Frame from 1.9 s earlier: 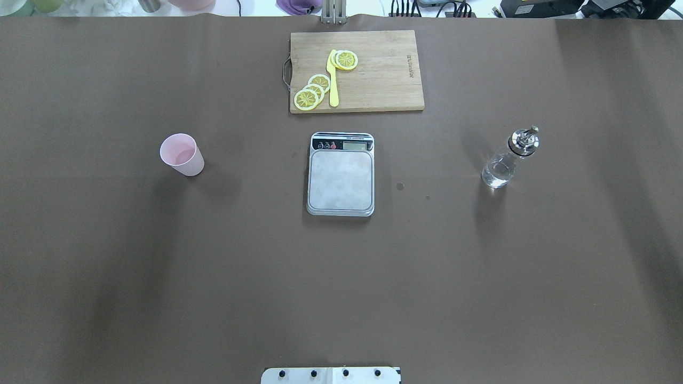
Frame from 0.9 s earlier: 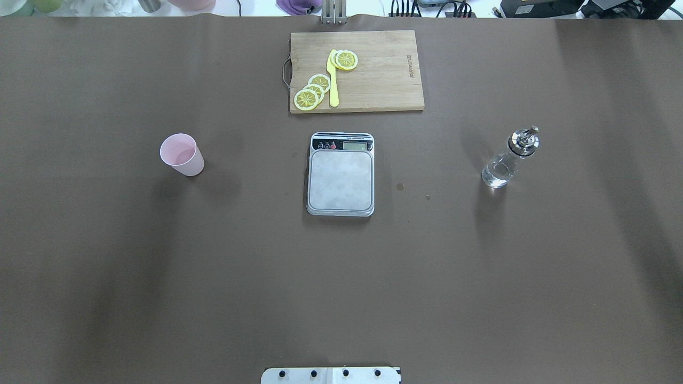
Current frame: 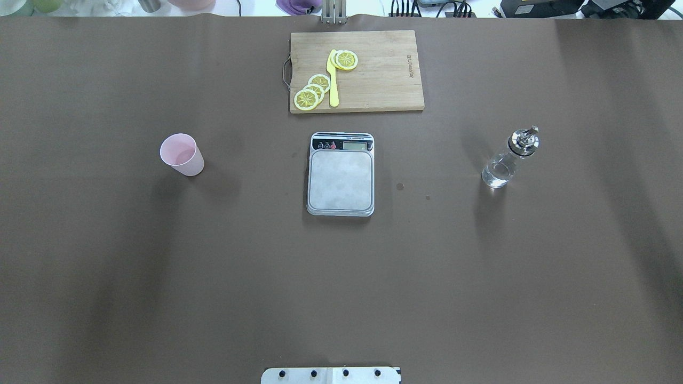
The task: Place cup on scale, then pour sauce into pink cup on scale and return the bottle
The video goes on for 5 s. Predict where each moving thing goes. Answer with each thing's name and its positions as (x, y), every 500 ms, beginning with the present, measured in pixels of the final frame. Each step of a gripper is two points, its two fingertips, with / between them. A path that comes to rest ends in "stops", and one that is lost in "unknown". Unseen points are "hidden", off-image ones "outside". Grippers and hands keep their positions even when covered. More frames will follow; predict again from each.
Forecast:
robot's left gripper: outside outside outside outside outside (20, 108)/(68, 98) (93, 142)/(139, 133) (118, 145)/(161, 137) (135, 156)/(175, 147) (142, 160)/(178, 152) (152, 158)/(176, 154)

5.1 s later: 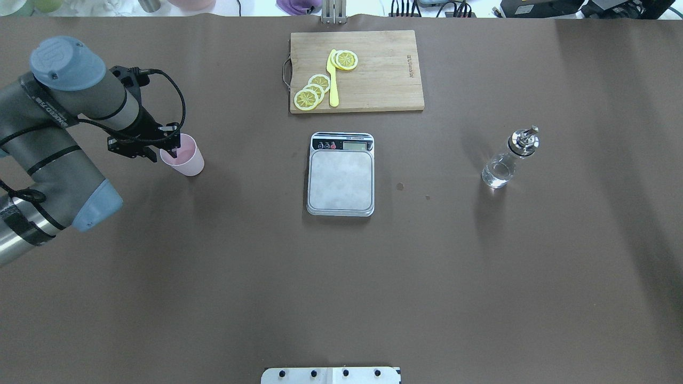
pink plastic cup: (182, 155) (187, 154) (182, 132) (219, 107) (293, 111) (328, 147) (339, 161) stops
robot's left gripper: (155, 158)/(176, 154) (170, 154)/(174, 153) (163, 135)/(164, 135) (200, 111)/(201, 111) (275, 115)/(276, 115) (312, 151)/(313, 150) (321, 167)/(323, 167) (323, 168)/(324, 167) (316, 170)/(332, 163) (297, 164)/(338, 148) (251, 162)/(296, 147)

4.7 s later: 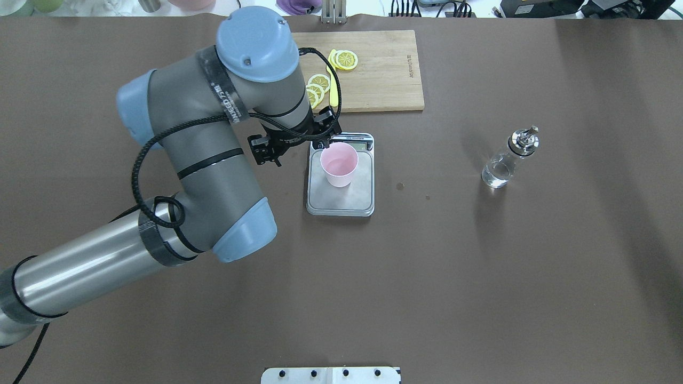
robot's left gripper: (280, 161)/(324, 145) (228, 160)/(274, 147) (207, 153)/(253, 141) (197, 152)/(244, 140) stops
robot's right gripper: outside (679, 127)/outside (598, 147)/(642, 140) (544, 176)/(585, 169) (528, 193)/(570, 184) (519, 196)/(560, 186) (512, 187)/(552, 179) (505, 181)/(546, 175) (493, 181)/(533, 175) (496, 180)/(537, 174) (489, 176)/(529, 171)

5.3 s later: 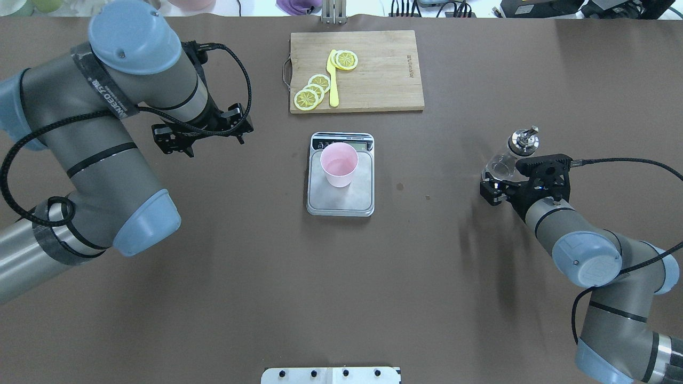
clear glass bottle with metal spout: (509, 159) (509, 159) (509, 159) (509, 159) (509, 158) (508, 158) (506, 156) (511, 137) (513, 120) (492, 110) (467, 119)
robot's left gripper: (194, 151)/(239, 140) (194, 151)/(240, 140) (194, 152)/(240, 140) (193, 152)/(239, 140) (193, 152)/(239, 140) (193, 152)/(239, 140) (193, 152)/(239, 140) (192, 151)/(238, 140) (186, 144)/(232, 132) (155, 124)/(202, 113) (99, 109)/(148, 103)
robot's right gripper: (487, 175)/(527, 170) (487, 174)/(527, 169) (489, 169)/(529, 164) (484, 165)/(523, 160) (482, 163)/(519, 158) (484, 160)/(517, 156) (484, 158)/(513, 155) (486, 141)/(514, 137) (494, 125)/(524, 115) (481, 114)/(510, 99) (460, 124)/(484, 106)

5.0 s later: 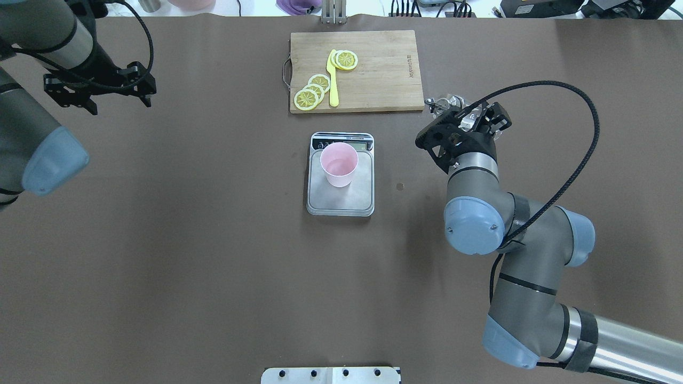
clear glass bottle with metal spout: (466, 119) (451, 129) (430, 134) (417, 134) (415, 132) (417, 128) stops
robot's left gripper: (98, 109)/(147, 103) (41, 101)/(93, 98) (25, 98)/(77, 96) (21, 98)/(73, 96) (22, 99)/(73, 97) (22, 100)/(73, 98) (22, 100)/(73, 98) (22, 100)/(73, 98) (24, 101)/(74, 99) (24, 102)/(74, 99) (20, 97)/(70, 94)
robot's right gripper: (459, 124)/(484, 106) (447, 133)/(467, 113) (432, 137)/(446, 116) (419, 136)/(429, 117) (421, 129)/(429, 111) (423, 124)/(429, 107) (426, 122)/(432, 106) (428, 120)/(433, 105) (426, 116)/(431, 102) (425, 115)/(431, 100) (424, 118)/(436, 104)

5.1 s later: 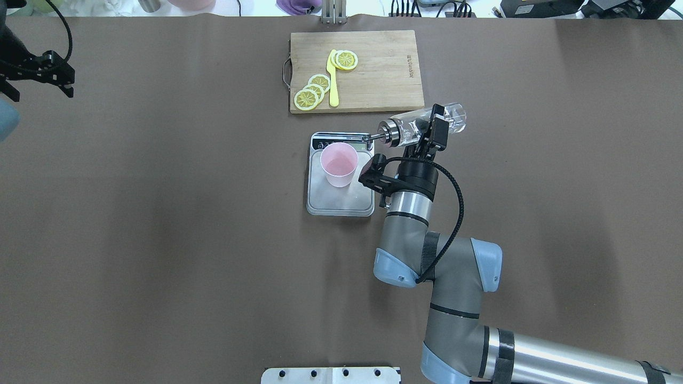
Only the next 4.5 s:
clear glass bottle with metal spout: (422, 126) (437, 125) (455, 122) (494, 113) (526, 115) (546, 117) (558, 121) (563, 126) stops
robot's left gripper: (19, 96)/(69, 93) (18, 92)/(69, 89) (15, 84)/(66, 81) (16, 79)/(67, 76) stops
robot's right gripper: (423, 120)/(437, 106) (419, 127)/(442, 114) (444, 120)/(473, 110) (476, 111)/(507, 105) (505, 115)/(535, 112) (526, 116)/(554, 114) (537, 122)/(564, 121) (541, 130)/(569, 128) stops

